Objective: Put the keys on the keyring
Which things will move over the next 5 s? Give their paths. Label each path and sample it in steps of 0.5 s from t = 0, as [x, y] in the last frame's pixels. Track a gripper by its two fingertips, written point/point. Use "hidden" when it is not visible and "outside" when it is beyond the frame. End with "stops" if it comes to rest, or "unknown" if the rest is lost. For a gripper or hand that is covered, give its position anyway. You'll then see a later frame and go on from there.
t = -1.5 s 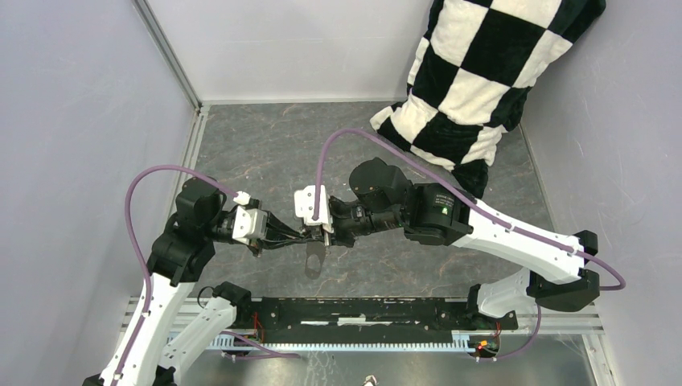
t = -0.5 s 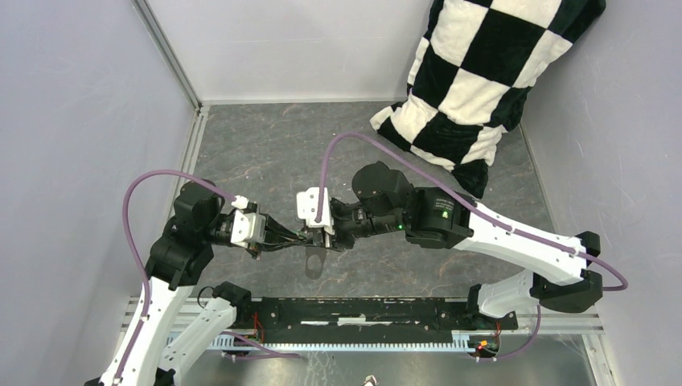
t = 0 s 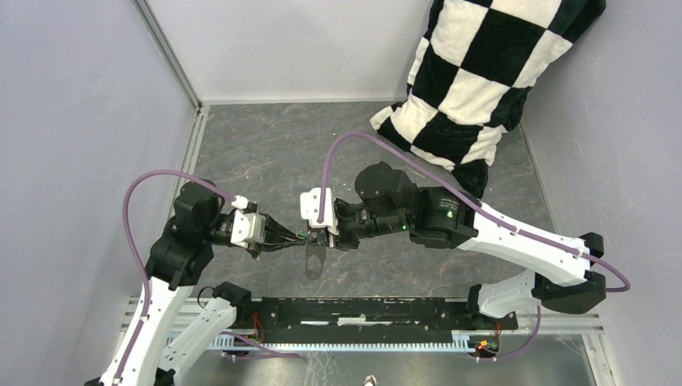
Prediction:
robot's left gripper: [309, 241]/[309, 241] [309, 241]/[309, 241] [309, 241]/[309, 241] [300, 236]/[299, 251] [296, 225]/[296, 240] [302, 238]/[301, 247] [303, 244]/[303, 244] [300, 240]/[300, 240] [299, 243]/[299, 248] [297, 230]/[297, 240] [300, 232]/[300, 239]
robot's right gripper: [309, 242]/[308, 231] [304, 242]/[303, 236] [302, 237]/[302, 237] [307, 234]/[307, 234] [309, 243]/[309, 243] [308, 246]/[308, 246] [306, 246]/[306, 246] [310, 240]/[310, 240] [308, 235]/[308, 235] [309, 234]/[309, 234] [307, 240]/[307, 240]

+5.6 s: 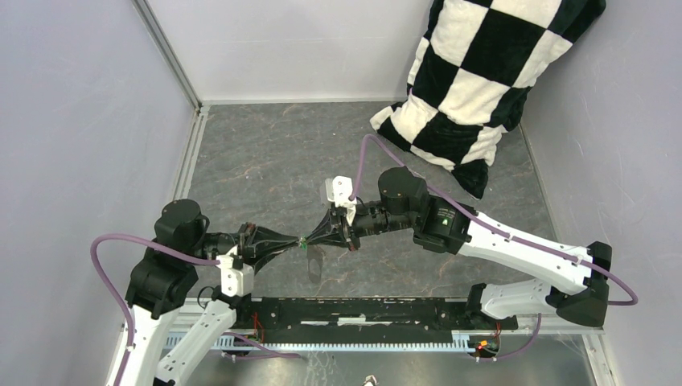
metal keyring plate: [314, 264] [307, 259] [306, 260] [309, 259] [310, 261] [312, 261] [310, 260] [309, 257] stops
robot's left gripper: [299, 241]/[299, 242] [298, 242]/[298, 242] [298, 244]/[298, 244] [297, 246]/[297, 246] [299, 231]/[299, 239] [303, 233]/[303, 239] [304, 236]/[304, 237] [304, 235]/[304, 235] [304, 233]/[304, 233] stops
robot's right gripper: [306, 240]/[306, 240] [304, 237]/[304, 237] [304, 238]/[304, 238] [307, 234]/[307, 234] [307, 236]/[307, 236] [306, 238]/[306, 238] [305, 236]/[305, 236] [302, 230]/[302, 221] [306, 229]/[305, 222] [308, 233]/[308, 228] [305, 233]/[305, 228]

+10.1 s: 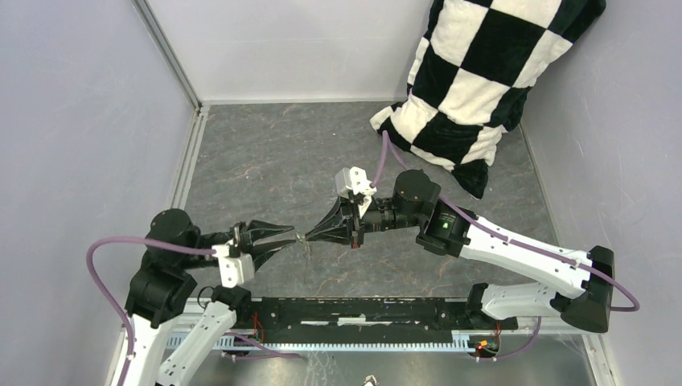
green-headed key: [300, 237] [300, 241] [300, 244] [297, 243] [297, 244] [297, 247] stops
robot's left gripper: [295, 229]/[296, 239] [294, 234]/[294, 239] [296, 241]/[296, 246] [294, 238]/[295, 244] [294, 243]/[294, 243] [292, 243]/[293, 247] [291, 239]/[293, 252] [293, 249]/[293, 255] [291, 252]/[290, 255] stops

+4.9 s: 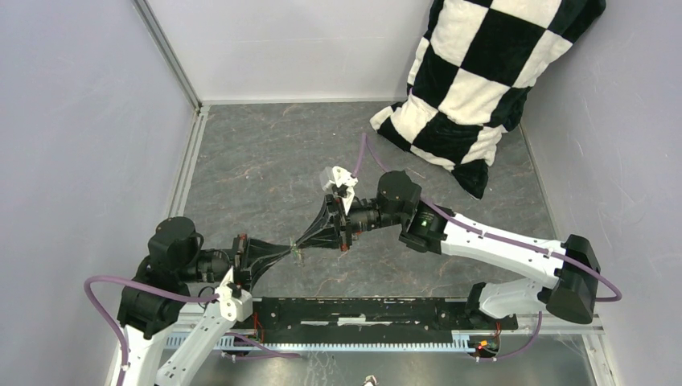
metal keyring plate: [299, 259] [299, 261] [310, 261] [313, 258] [310, 255] [306, 254] [299, 259] [291, 268] [285, 275] [286, 273] [287, 269]
green-headed key: [295, 251] [294, 249] [301, 244] [304, 240] [304, 237] [302, 238] [290, 252] [269, 275] [250, 289] [246, 285] [248, 283]
robot's left gripper: [291, 250]/[291, 250] [291, 251]/[291, 251] [288, 241]/[288, 241] [295, 220]/[297, 233] [299, 233]/[299, 245] [300, 228]/[300, 241] [300, 235]/[300, 235] [298, 237]/[298, 237] [298, 239]/[298, 239] [282, 182]/[282, 182] [259, 162]/[263, 164]
robot's right gripper: [296, 243]/[296, 243] [298, 240]/[298, 240] [304, 242]/[304, 242] [315, 239]/[315, 239] [311, 235]/[311, 235] [305, 236]/[305, 236] [297, 236]/[297, 236] [302, 222]/[302, 216] [309, 238]/[309, 229] [306, 261]/[308, 244] [283, 262]/[283, 248]

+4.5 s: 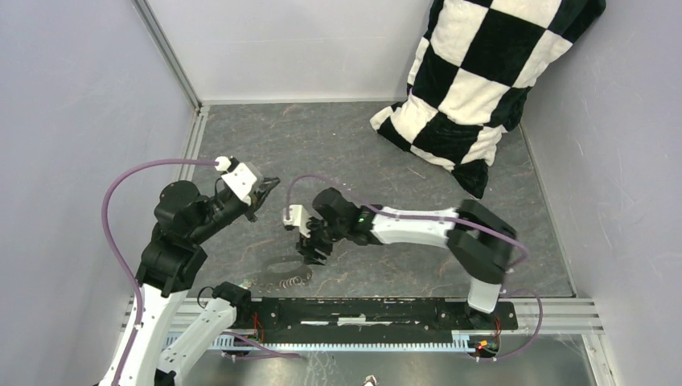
metal keyring plate: [286, 273] [287, 269] [288, 265] [316, 228] [319, 222] [321, 224] [318, 222] [321, 224] [325, 226] [323, 230] [307, 244]
green-headed key: [246, 285] [248, 283] [250, 282] [283, 233] [287, 228] [287, 228] [285, 226] [294, 218] [304, 207] [309, 206] [305, 225]
robot's left gripper: [279, 178]/[279, 178] [259, 161]/[263, 163] [252, 155]/[258, 159] [251, 156]/[269, 166] [232, 149]/[262, 158] [239, 148]/[267, 158] [246, 155]/[267, 163] [248, 157]/[267, 166] [263, 175]/[281, 192] [282, 194]/[289, 226] [292, 191]/[297, 227]
robot's right gripper: [303, 263]/[305, 244] [281, 262]/[282, 249] [291, 250]/[292, 239] [333, 221]/[337, 210] [289, 214]/[291, 196] [297, 224]/[298, 212] [292, 216]/[293, 212] [291, 213]/[291, 213] [306, 205]/[306, 205] [314, 203]/[314, 203] [310, 221]/[310, 221]

